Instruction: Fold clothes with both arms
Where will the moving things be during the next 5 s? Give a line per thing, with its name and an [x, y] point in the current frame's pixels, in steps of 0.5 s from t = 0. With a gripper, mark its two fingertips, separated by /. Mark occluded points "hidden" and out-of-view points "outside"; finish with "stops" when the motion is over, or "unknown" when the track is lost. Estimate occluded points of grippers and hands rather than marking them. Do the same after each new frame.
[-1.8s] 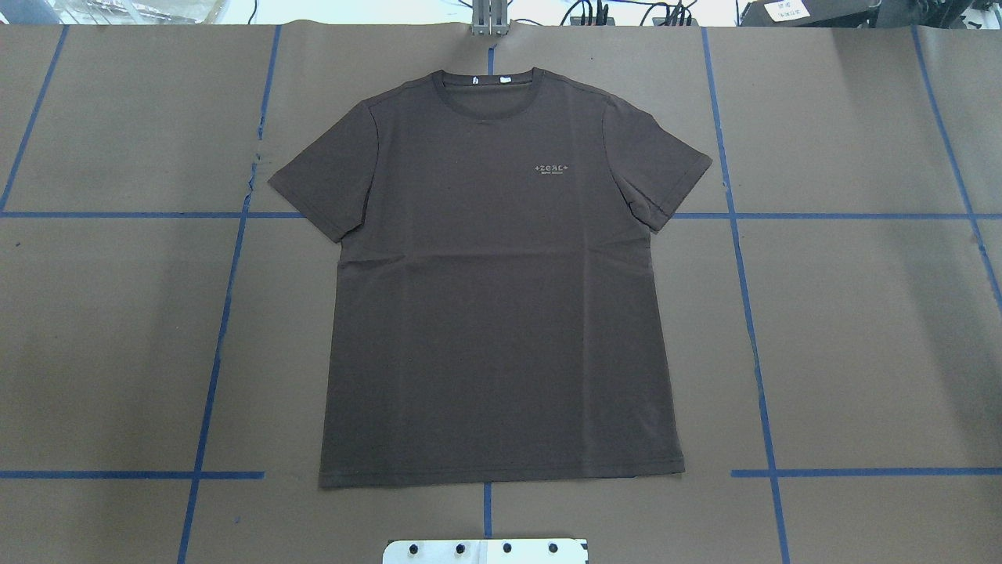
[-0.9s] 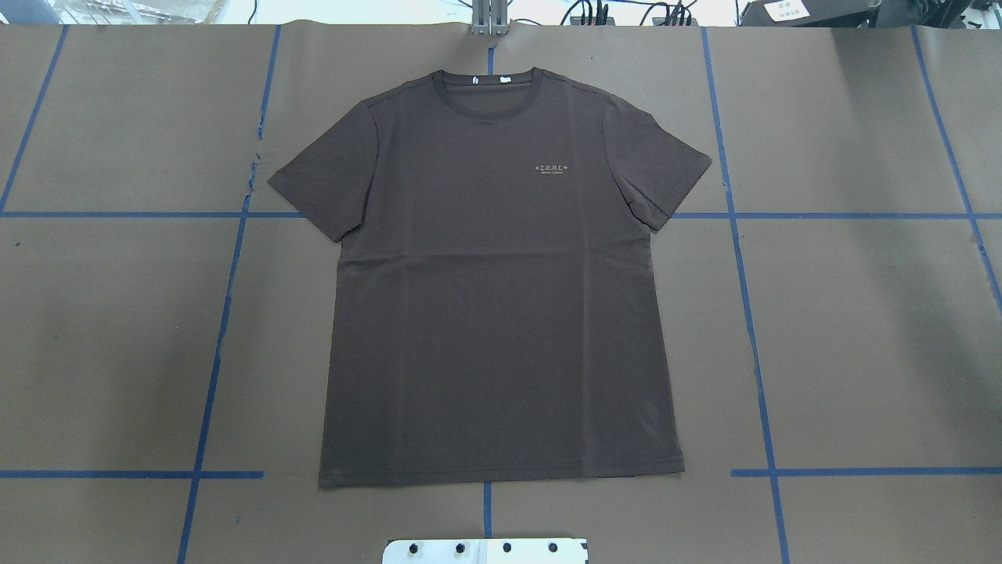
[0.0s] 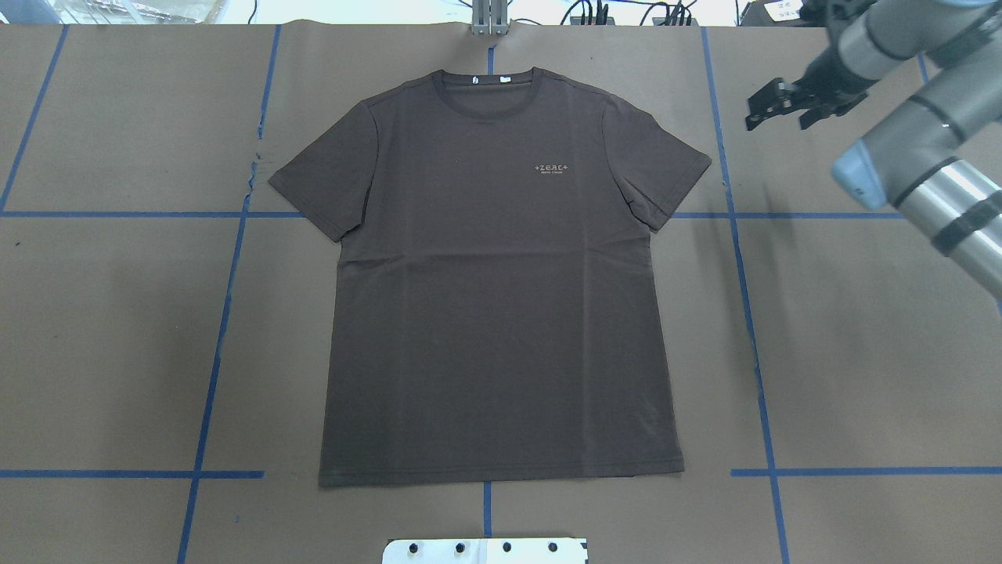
robot's left gripper: outside outside outside outside outside outside outside outside outside [55, 93]/[113, 96] [190, 145]/[244, 138]
robot's right gripper: [739, 128]/[788, 128] [687, 142]/[735, 140] [677, 158]/[725, 155] [683, 164]/[725, 161] [692, 162]/[703, 162] [670, 140]/[671, 140] [590, 128]/[591, 127] [545, 157]/[549, 156] [530, 163]/[564, 157] [561, 152]/[614, 152] [629, 159]/[685, 163]

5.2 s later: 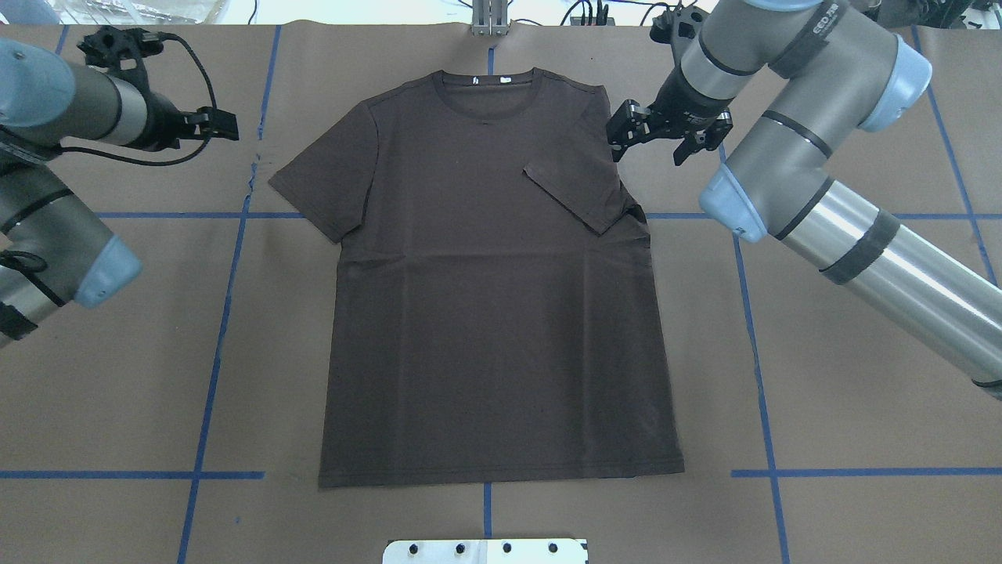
robot's left gripper: [212, 151]/[265, 144] [244, 157]/[294, 150] [256, 170]/[304, 164] [255, 175]/[300, 170] [264, 174]/[295, 171] [278, 172]/[285, 172] [309, 160]/[310, 160] [397, 129]/[399, 129] [431, 138]/[433, 138] [414, 159]/[456, 150] [347, 197]/[404, 187]
robot's right gripper: [650, 164]/[707, 167] [662, 178]/[718, 179] [660, 180]/[716, 181] [656, 182]/[712, 183] [656, 184]/[712, 185] [657, 184]/[713, 185] [655, 181]/[712, 182] [656, 176]/[713, 177] [657, 175]/[713, 176] [662, 177]/[719, 180] [695, 264]/[756, 269]

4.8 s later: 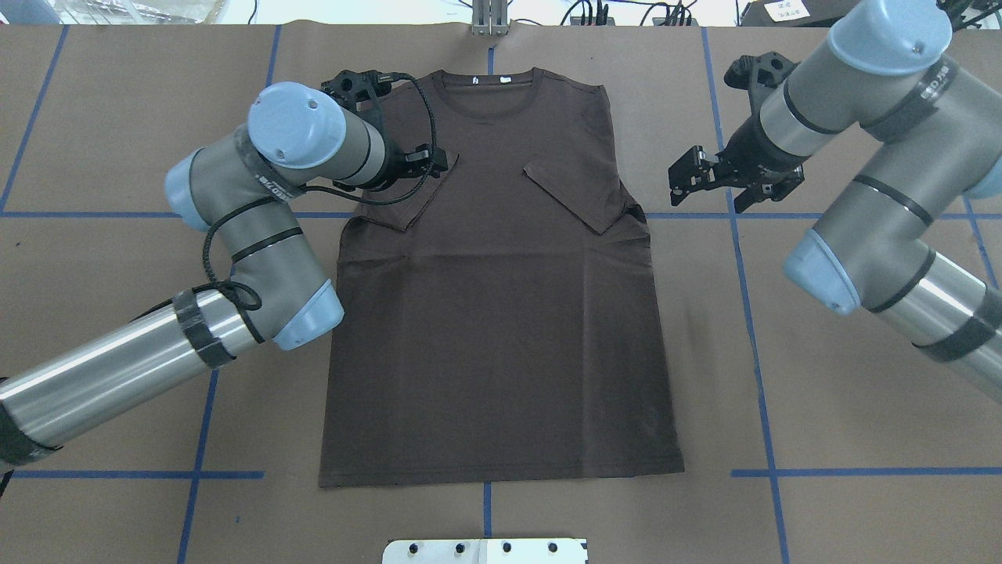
robot's left gripper: [384, 180]/[437, 170] [305, 220]/[368, 212] [271, 255]/[337, 248] [273, 257]/[339, 251] [275, 257]/[341, 251] [276, 258]/[341, 251] [288, 296]/[353, 283] [307, 413]/[368, 388] [299, 465]/[359, 437] [301, 491]/[358, 464] [304, 490]/[356, 466]
robot's right gripper: [675, 203]/[733, 209] [687, 328]/[748, 333] [640, 432]/[700, 437] [645, 450]/[704, 455] [653, 455]/[695, 458] [672, 457]/[674, 457] [664, 454]/[666, 454] [660, 448]/[662, 448] [657, 447]/[658, 447] stops

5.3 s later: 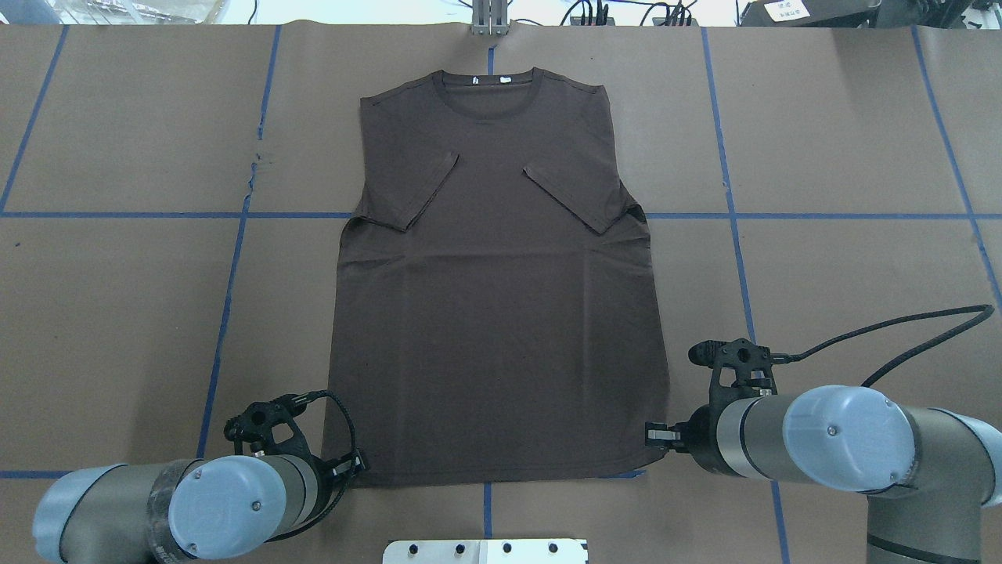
dark brown T-shirt: [496, 288] [495, 290] [495, 291] [495, 294] [499, 353] [496, 328] [492, 274] [487, 255] [483, 240] [481, 229] [482, 227]
robot's left gripper: [306, 488]/[354, 466] [322, 481]/[340, 473] [334, 476]/[336, 475] [334, 489]/[337, 488] [314, 549]/[316, 549] [318, 472]/[321, 472] [317, 331]/[319, 331] [314, 240]/[316, 240] [314, 182]/[316, 182] [305, 161]/[306, 161] [322, 151]/[323, 151]
robot's right gripper: [661, 438]/[662, 438] [661, 437]/[663, 437] [666, 435]/[668, 435] [689, 469]/[690, 469] [707, 515]/[709, 515] [685, 422]/[687, 422] [670, 288]/[672, 287] [646, 202]/[648, 202] [633, 149]/[634, 149] [622, 122]/[623, 122] [616, 115]/[617, 116]

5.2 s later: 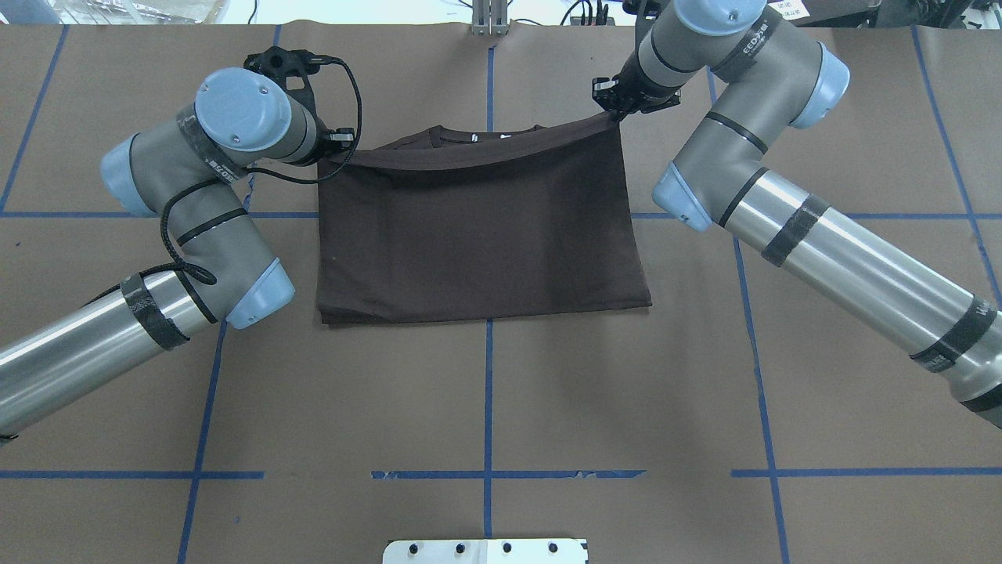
dark brown T-shirt: [482, 227] [482, 229] [482, 230] [482, 230] [482, 230] [484, 232] [487, 237] [559, 327] [603, 381] stops
robot's left gripper: [323, 150]/[325, 150] [308, 145]/[346, 141] [292, 146]/[352, 139] [286, 150]/[350, 142] [285, 150]/[349, 142] [284, 151]/[348, 143] [285, 151]/[349, 143] [290, 151]/[354, 141] [305, 186]/[368, 173] [368, 348]/[423, 318] [397, 392]/[441, 360]
robot's right gripper: [615, 116]/[617, 116] [603, 131]/[628, 133] [615, 211]/[668, 215] [621, 266]/[673, 269] [615, 286]/[664, 287] [629, 300]/[643, 300] [656, 335]/[657, 335] [719, 492]/[720, 492] [700, 542]/[730, 529] [666, 393]/[721, 382] [647, 342]/[702, 335]

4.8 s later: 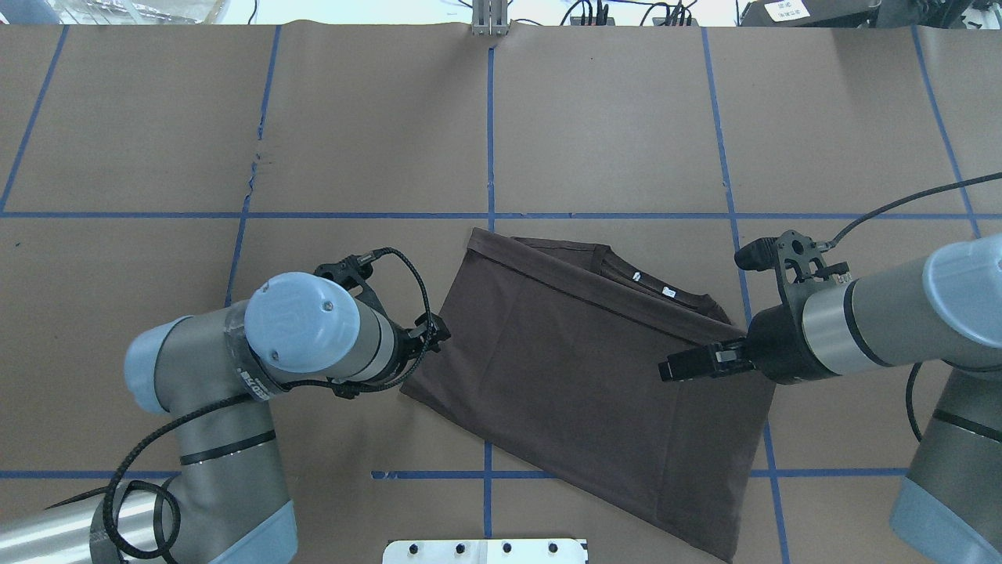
dark brown T-shirt: [603, 382] [603, 382] [602, 382] [597, 380] [523, 328] [493, 281] [481, 255] stops
robot's left gripper: [388, 389]/[438, 356] [403, 389]/[437, 363] [417, 376]/[419, 375] [399, 343]/[400, 343] [364, 231]/[365, 231] [395, 133]/[395, 133] [396, 104]/[419, 96] [375, 99]/[426, 85] [333, 129]/[391, 115] [320, 146]/[382, 131] [316, 150]/[378, 135]
robot's right gripper: [656, 355]/[711, 348] [645, 338]/[700, 331] [644, 337]/[699, 331] [645, 336]/[700, 329] [647, 330]/[702, 324] [637, 316]/[691, 312] [629, 309]/[684, 306] [595, 301]/[656, 297] [547, 320]/[606, 310] [543, 348]/[600, 337] [551, 360]/[608, 349]

